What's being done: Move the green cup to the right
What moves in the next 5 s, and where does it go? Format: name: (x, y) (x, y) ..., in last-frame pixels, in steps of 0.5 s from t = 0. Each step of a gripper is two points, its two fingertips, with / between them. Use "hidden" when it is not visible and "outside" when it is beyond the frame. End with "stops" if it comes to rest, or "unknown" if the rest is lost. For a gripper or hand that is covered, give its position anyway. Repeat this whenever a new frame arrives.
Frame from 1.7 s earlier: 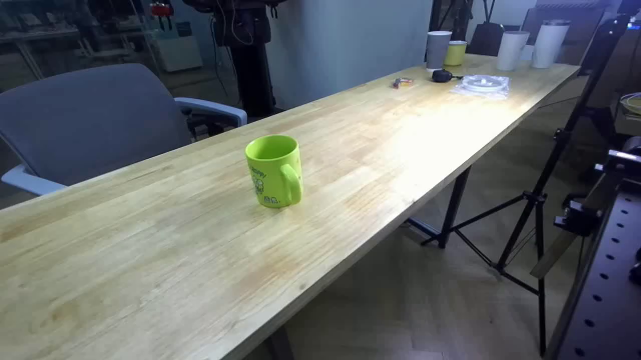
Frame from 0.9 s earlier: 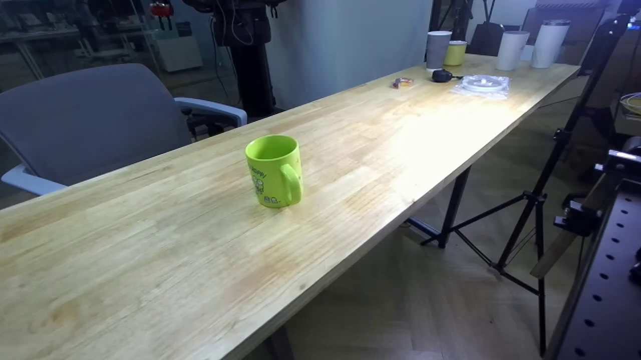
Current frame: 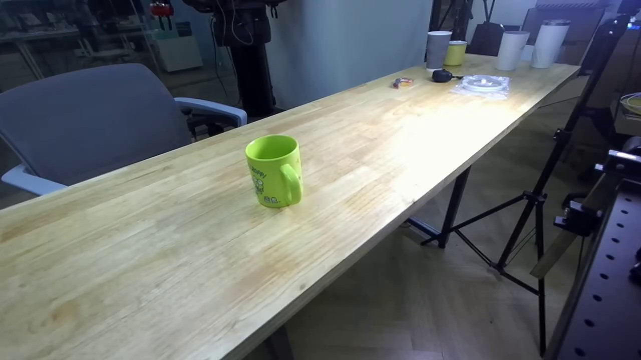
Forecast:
gripper: outside outside outside outside outside outside outside outside (323, 17)/(265, 21) (323, 57)/(268, 65) (317, 83)/(265, 95)

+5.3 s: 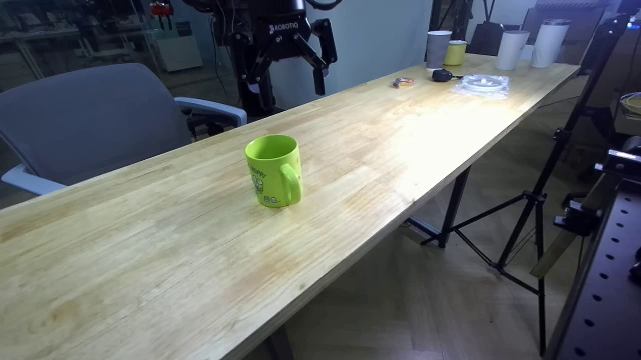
green mug: (274, 171) (274, 171) (275, 171) (279, 170) (291, 164) (297, 157) (298, 152) (299, 146) (292, 136) (291, 128) (294, 118)
gripper: (319, 95)/(269, 108) (326, 115)/(279, 130) (333, 130)/(288, 146) (332, 139)/(298, 152) (324, 144)/(313, 148) (327, 131)/(323, 132) (330, 128)/(327, 129) (313, 117)/(310, 118) (305, 109)/(302, 110) (304, 101)/(300, 102) (305, 91)/(302, 92)

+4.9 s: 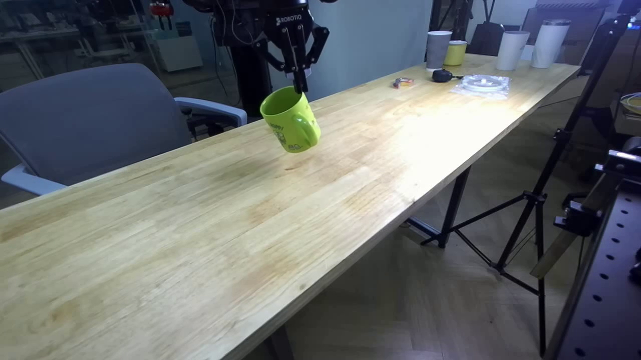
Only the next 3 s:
green mug: (290, 119) (317, 110) (347, 102) (365, 109) (373, 116) (375, 117) (386, 120)
gripper: (304, 92)/(300, 93) (332, 82)/(329, 83) (361, 76)/(358, 76) (379, 83)/(376, 83) (387, 92)/(384, 93) (387, 92)/(384, 92) (392, 88)/(370, 94)

